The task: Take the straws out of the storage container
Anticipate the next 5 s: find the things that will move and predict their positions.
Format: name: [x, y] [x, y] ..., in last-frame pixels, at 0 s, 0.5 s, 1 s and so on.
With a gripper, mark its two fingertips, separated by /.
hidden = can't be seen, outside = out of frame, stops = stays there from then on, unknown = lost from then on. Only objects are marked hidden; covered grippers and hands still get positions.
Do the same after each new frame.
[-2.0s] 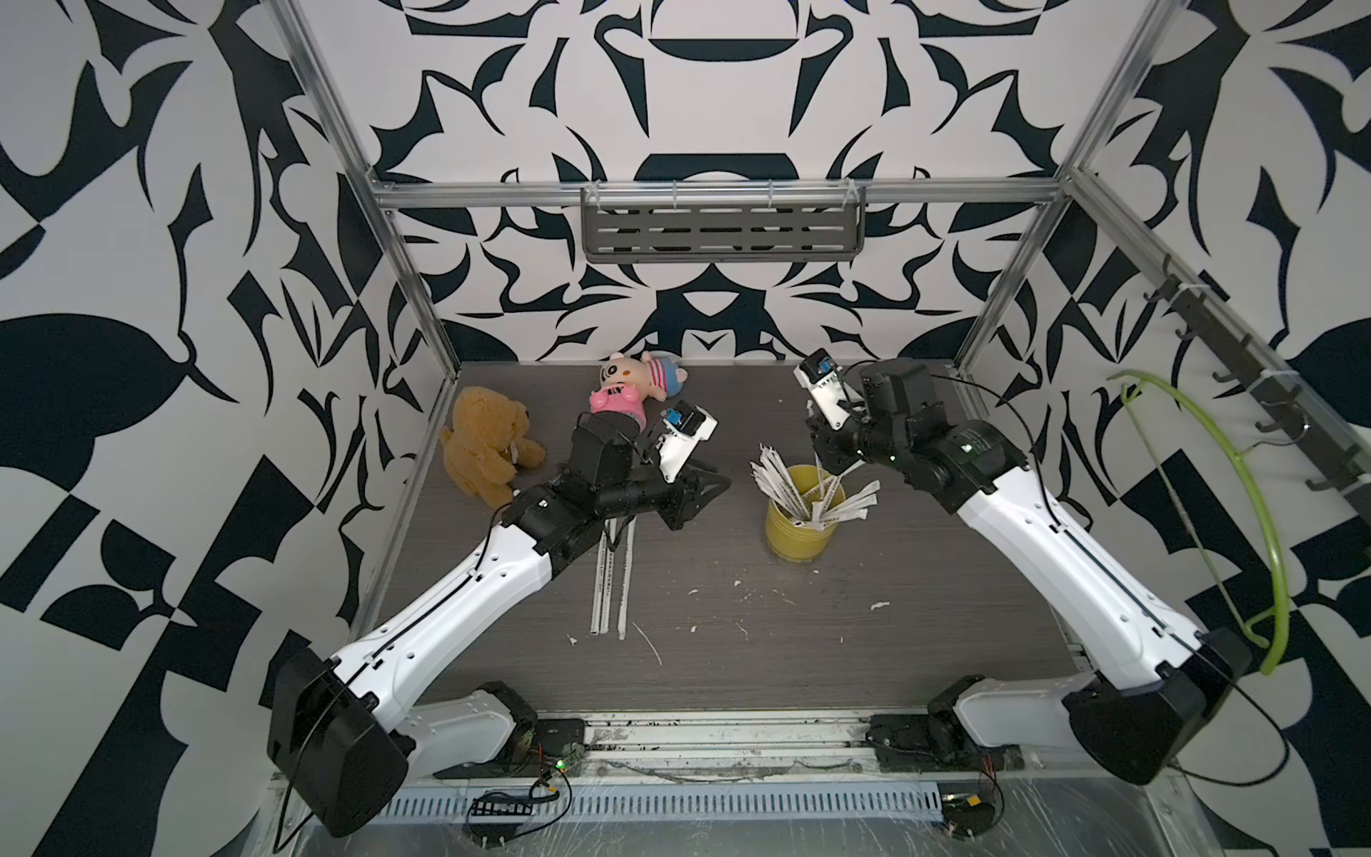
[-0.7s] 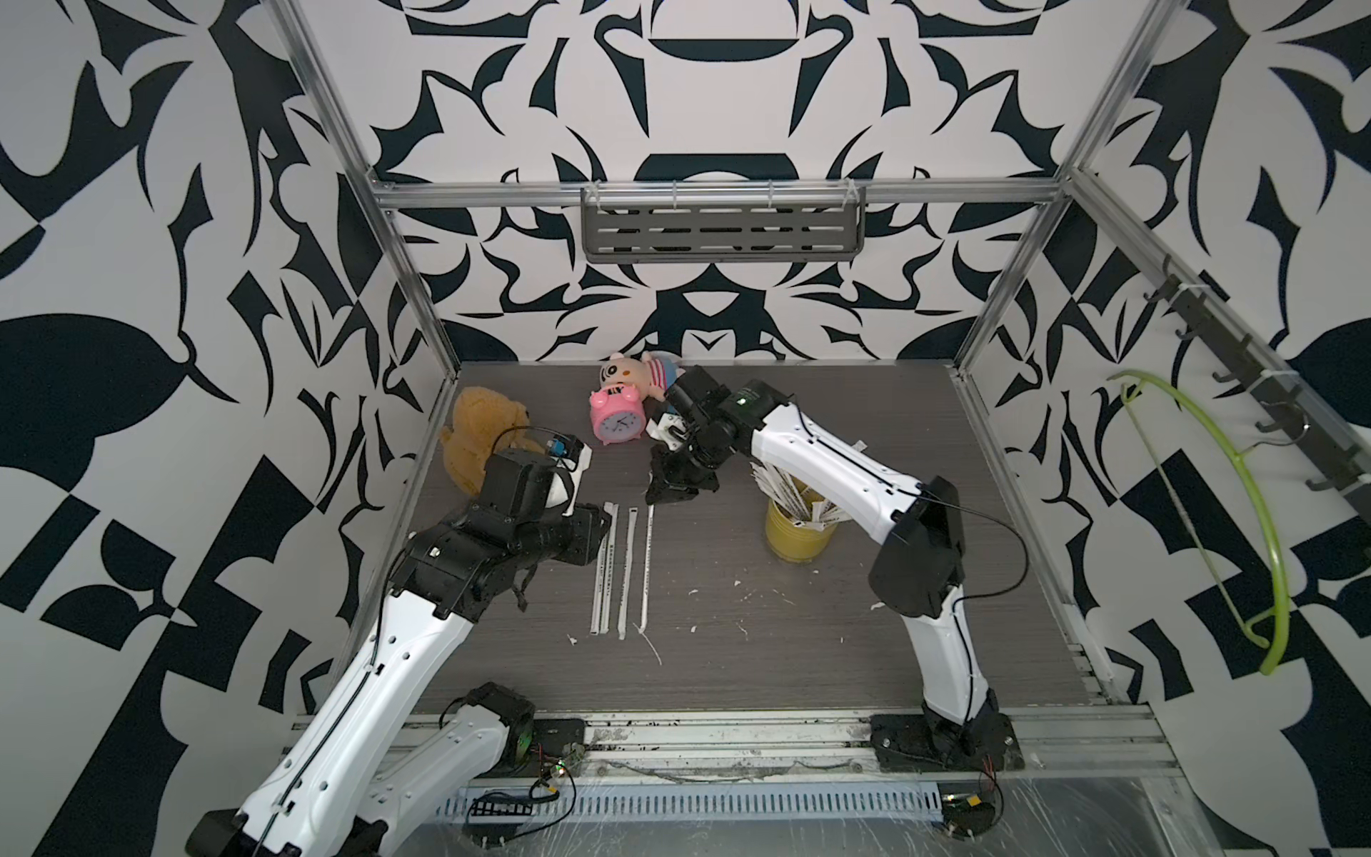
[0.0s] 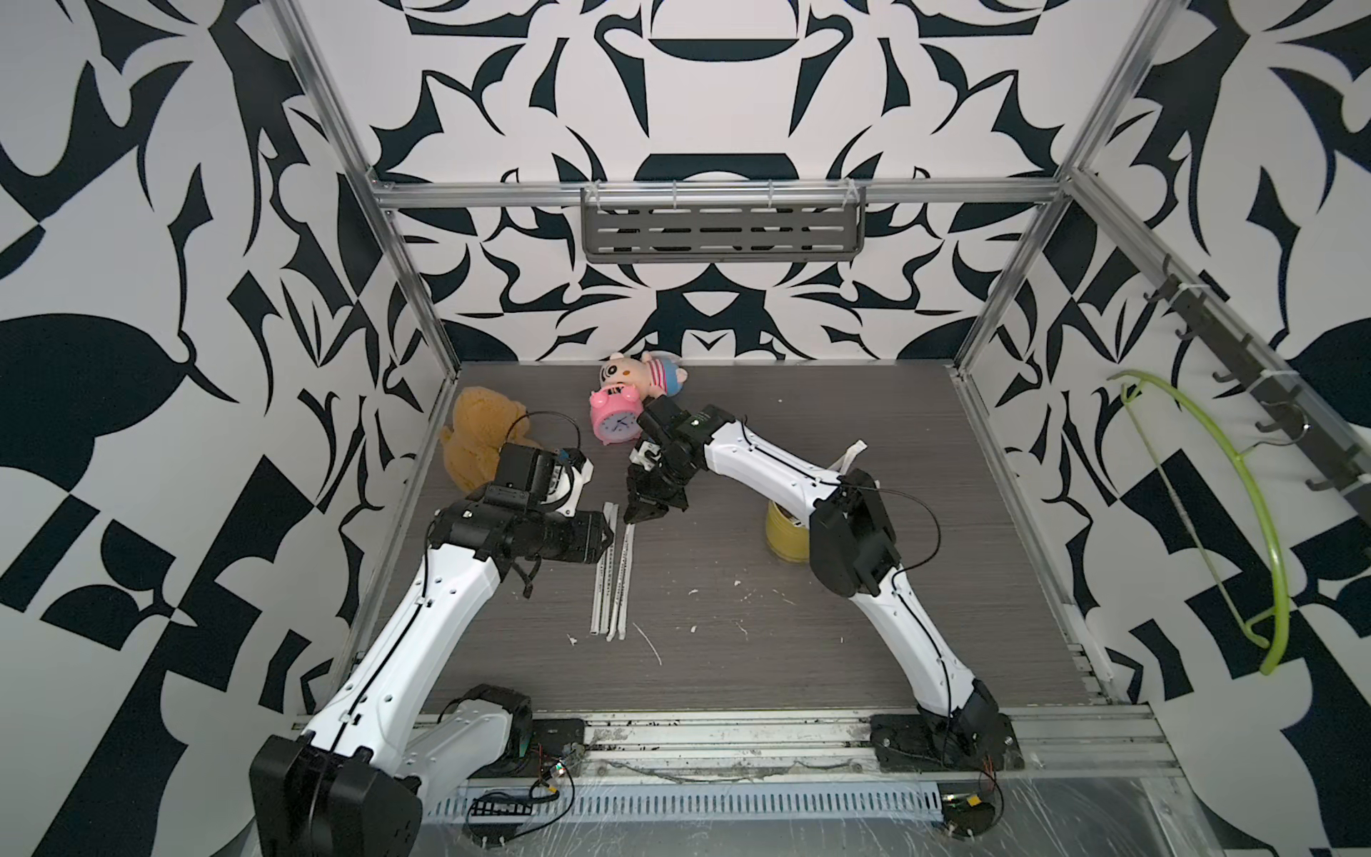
robot's left gripper: [582, 535]/[611, 538] [582, 532]/[610, 534] [584, 530]/[611, 532] [584, 526]/[608, 528] [630, 488]/[653, 498] [741, 434]/[759, 452] [808, 431]/[820, 448] [824, 453]/[831, 467] [832, 465]/[836, 473] [833, 467]/[833, 467] [831, 453]/[831, 453]
robot's right gripper: [627, 522]/[627, 522] [624, 522]/[625, 522] [617, 518]/[627, 520] [621, 497]/[630, 499] [709, 392]/[721, 394] [817, 426]/[844, 424] [859, 463]/[887, 464] [853, 490]/[878, 491] [852, 485]/[874, 485] stops

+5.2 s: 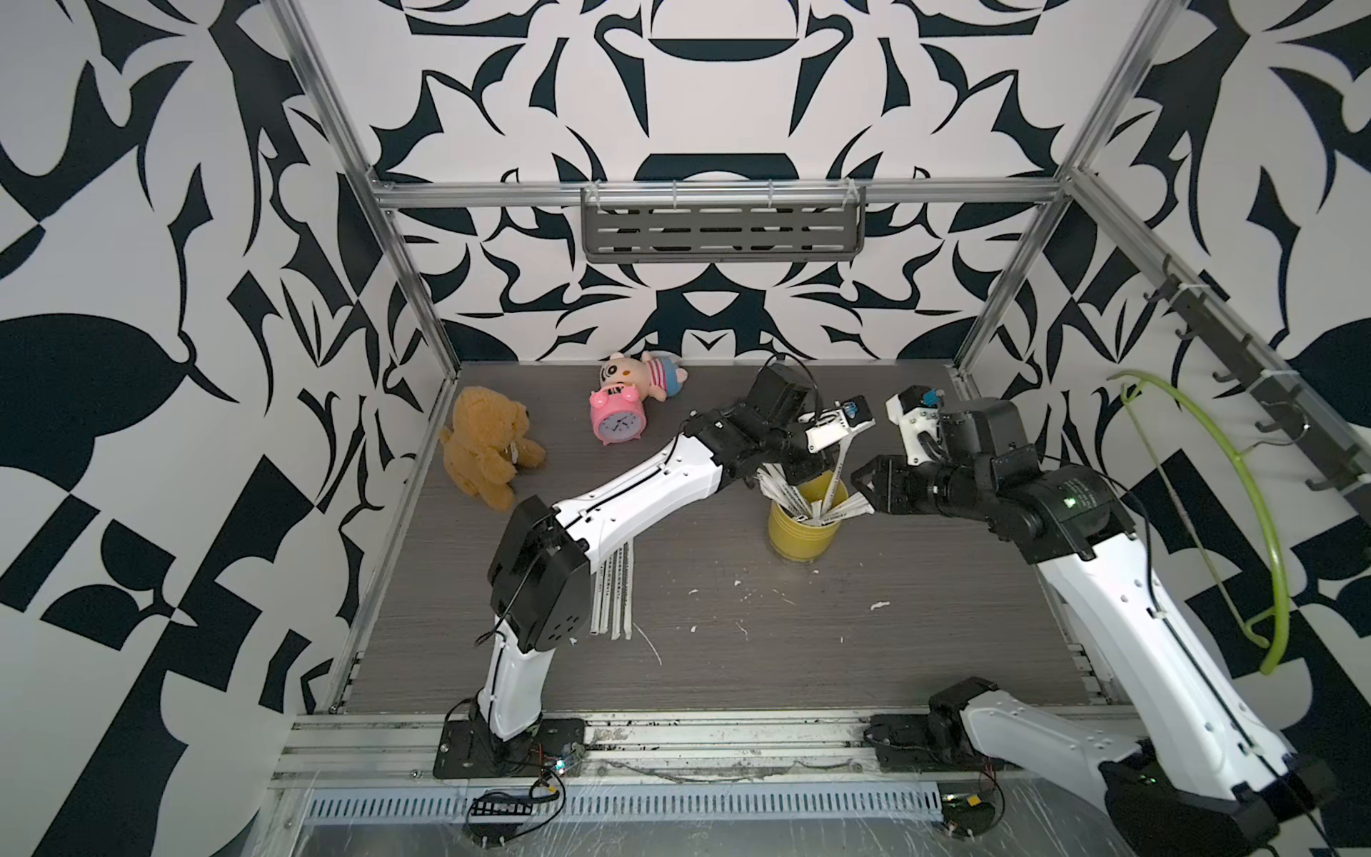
white paper-wrapped straw: [829, 486] [827, 491] [827, 493] [827, 490] [826, 486] [825, 483] [828, 476] [827, 456] [804, 434] [734, 410] [635, 497]
robot's left gripper: [834, 446]/[834, 446] [835, 446]/[836, 446] [830, 454]/[830, 454] [824, 449]/[824, 449] [833, 423]/[833, 424] [838, 430]/[838, 430] [834, 415]/[834, 415] [832, 432]/[832, 432] [828, 398]/[828, 399] [748, 370]/[748, 370] [627, 475]/[627, 475]
robot's right gripper: [851, 478]/[870, 478] [855, 476]/[873, 477] [858, 476]/[875, 477] [861, 474]/[878, 475] [869, 470]/[884, 470] [871, 470]/[885, 470] [870, 471]/[883, 472] [869, 471]/[882, 472] [862, 471]/[876, 471] [797, 459]/[810, 456] [699, 502]/[712, 492]

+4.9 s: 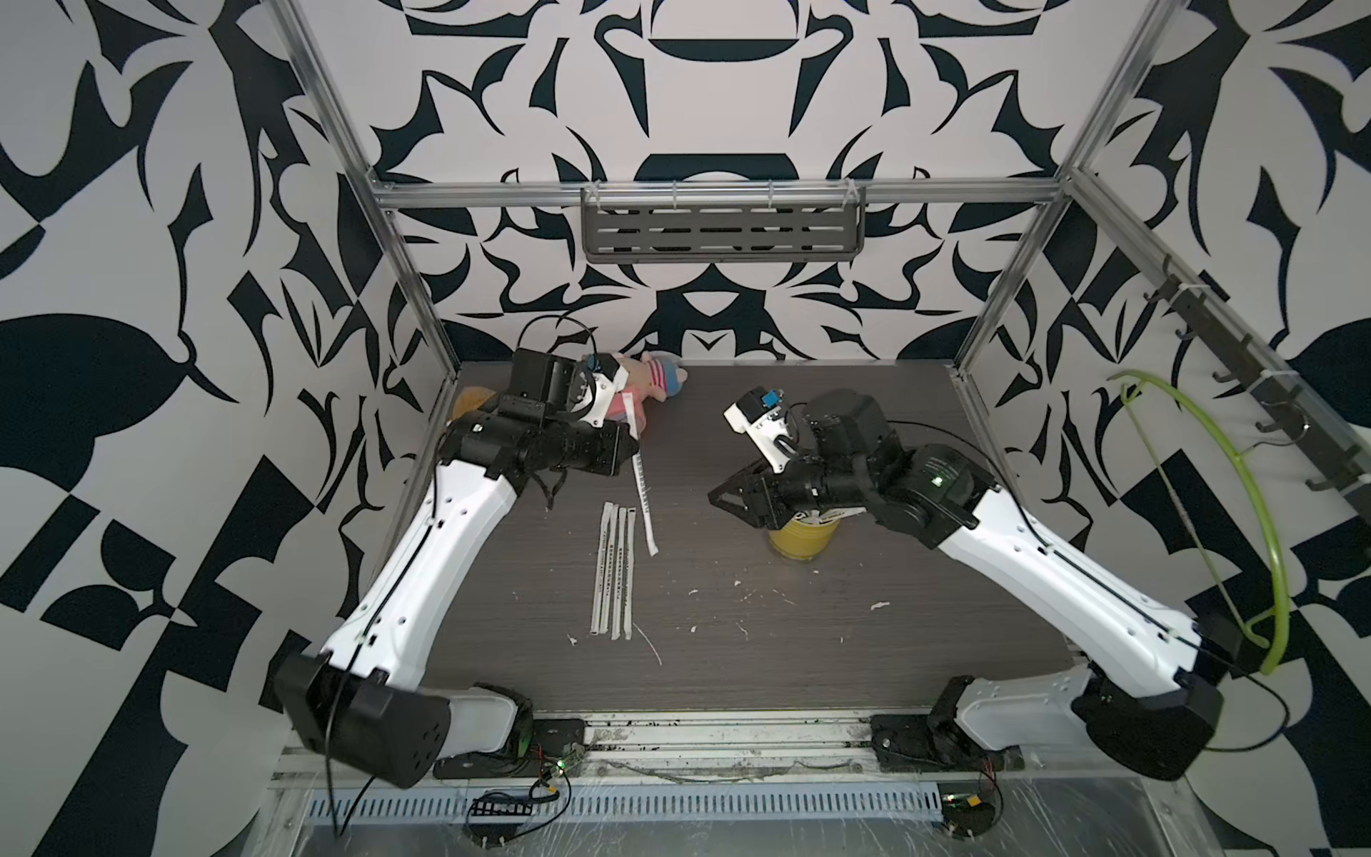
white paper-wrapped straw: [641, 480] [611, 568] stops
robot's left gripper: [635, 448]/[635, 448] [623, 527]/[623, 527] [616, 533]/[616, 533] [615, 535]/[615, 535] [612, 535]/[617, 535] [613, 532]/[619, 531] [633, 470]/[645, 472] [683, 475]/[697, 492] [713, 493]/[723, 511] stops
robot's right gripper: [710, 498]/[724, 488] [691, 504]/[704, 495] [691, 500]/[705, 491] [691, 503]/[705, 494] [694, 502]/[708, 493] [709, 492]/[724, 483] [776, 452]/[797, 438] [790, 477]/[804, 458] [780, 471]/[789, 457] stops

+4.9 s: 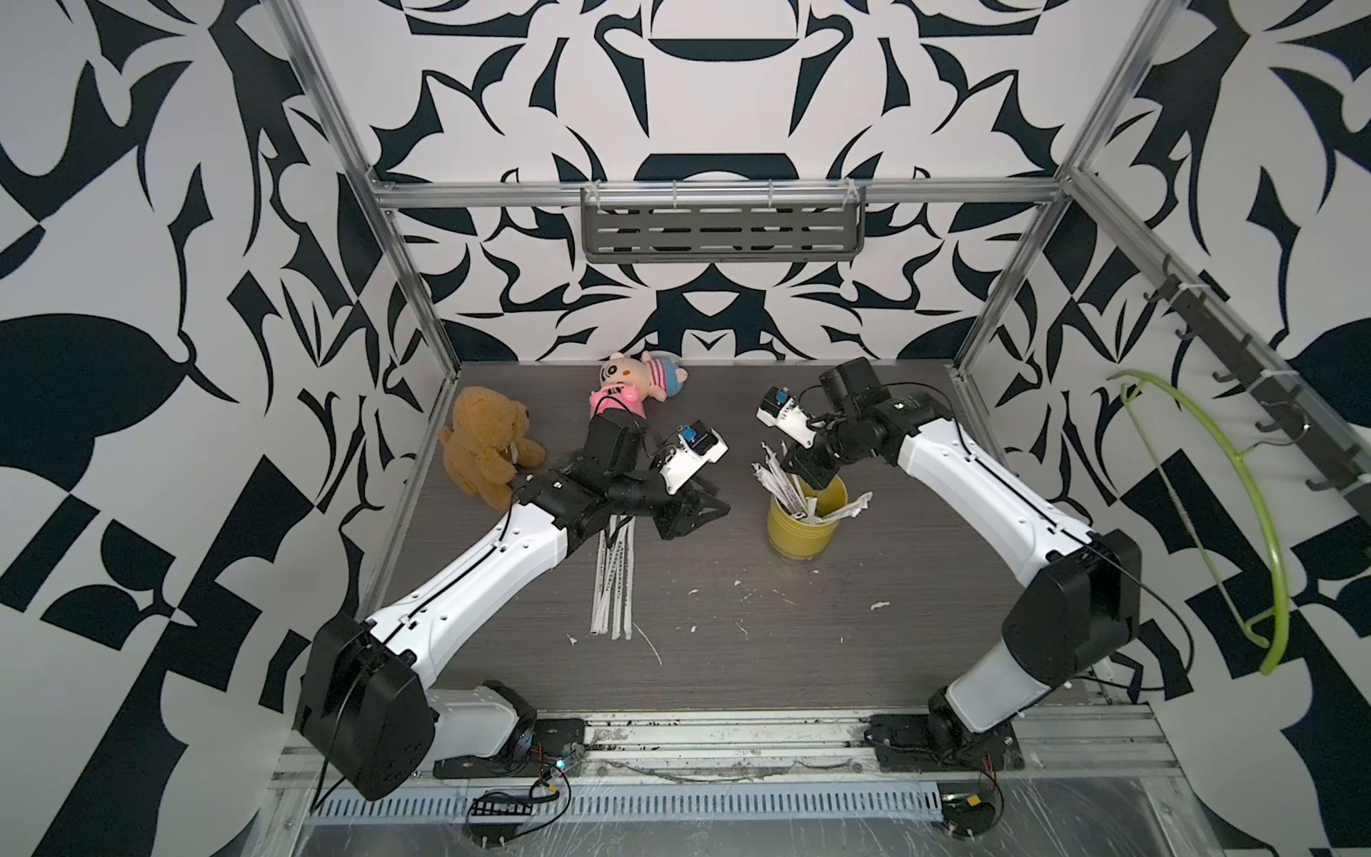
white paper-wrapped straw: [814, 499] [818, 493] [831, 469] [817, 420] [713, 466] [635, 559] [630, 566] [625, 574] [617, 577] stops
robot's left gripper: [716, 490]/[727, 508] [718, 491]/[728, 508] [722, 483]/[732, 502] [699, 464]/[714, 479] [651, 477]/[671, 490] [590, 510]/[615, 516] [581, 518]/[605, 523] [589, 519]/[613, 523] stops
robot's right gripper: [782, 468]/[784, 465] [797, 454]/[797, 454] [820, 419]/[820, 419] [840, 374]/[840, 373] [709, 422]/[709, 422] [633, 500]/[633, 500] [632, 523]/[633, 523] [636, 517]/[637, 517] [628, 517]/[628, 517] [621, 518]/[630, 520] [619, 509]/[629, 511]

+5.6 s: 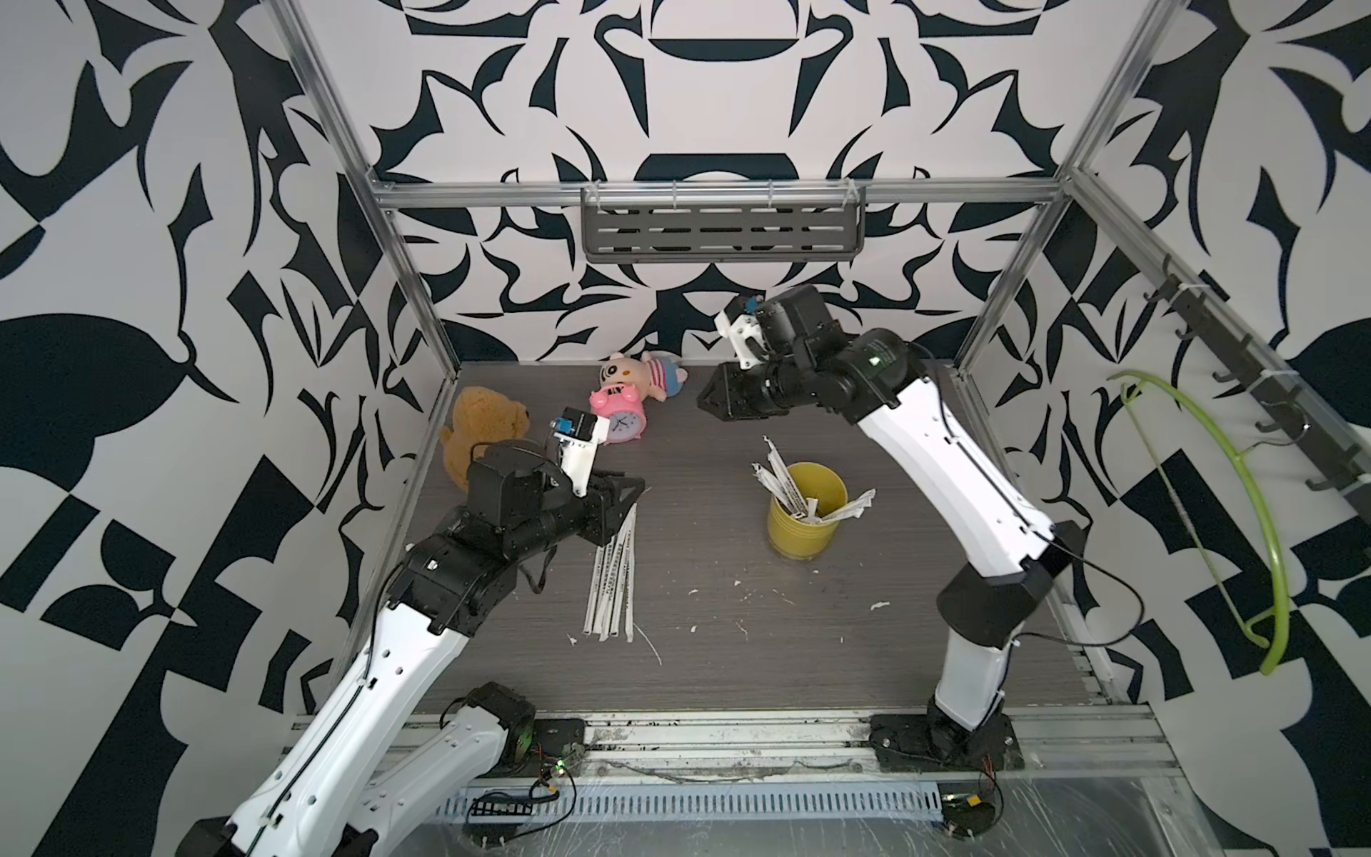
robot's left gripper: [625, 477]/[644, 485] [723, 463]/[738, 480] [760, 426]/[775, 434] [756, 439]/[773, 443] [771, 453]/[779, 454] [783, 447]/[783, 448] [775, 438]/[788, 441] [763, 442]/[779, 446] [750, 430]/[766, 437] [752, 450]/[769, 455] [769, 437]/[778, 440]
robot's right gripper: [696, 405]/[707, 405] [803, 423]/[810, 422] [819, 424]/[826, 422] [819, 429]/[827, 427] stops

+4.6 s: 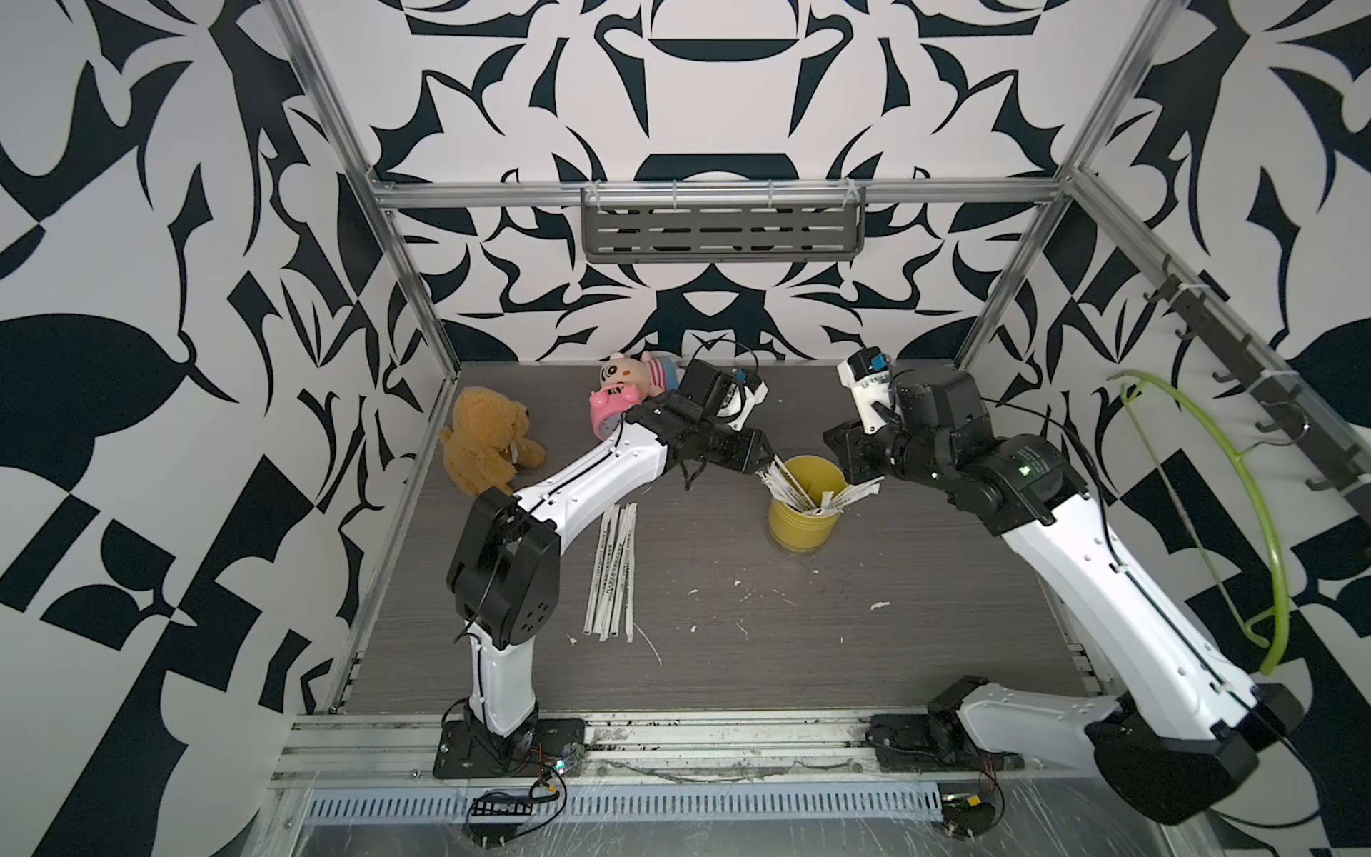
white paper-wrapped straw: [797, 486] [795, 480] [799, 463] [757, 410] [687, 465] [628, 542] [613, 559] stops
robot's left gripper: [753, 451]/[770, 456] [772, 436]/[778, 438] [780, 417]/[781, 418] [750, 369]/[751, 369] [637, 423]/[638, 423] [628, 479]/[628, 479] [619, 499]/[619, 499] [619, 500]/[623, 502] [616, 497]/[624, 502] [610, 491]/[620, 496] [619, 442]/[639, 454]
robot's right gripper: [824, 436]/[832, 434] [827, 436]/[833, 434] [828, 436]/[835, 434] [830, 433]/[836, 431] [805, 443]/[810, 441] [694, 523]/[708, 513] [670, 546]/[683, 536] [671, 545]/[686, 535] [667, 548]/[684, 538] [666, 543]/[683, 532] [706, 481]/[720, 470]

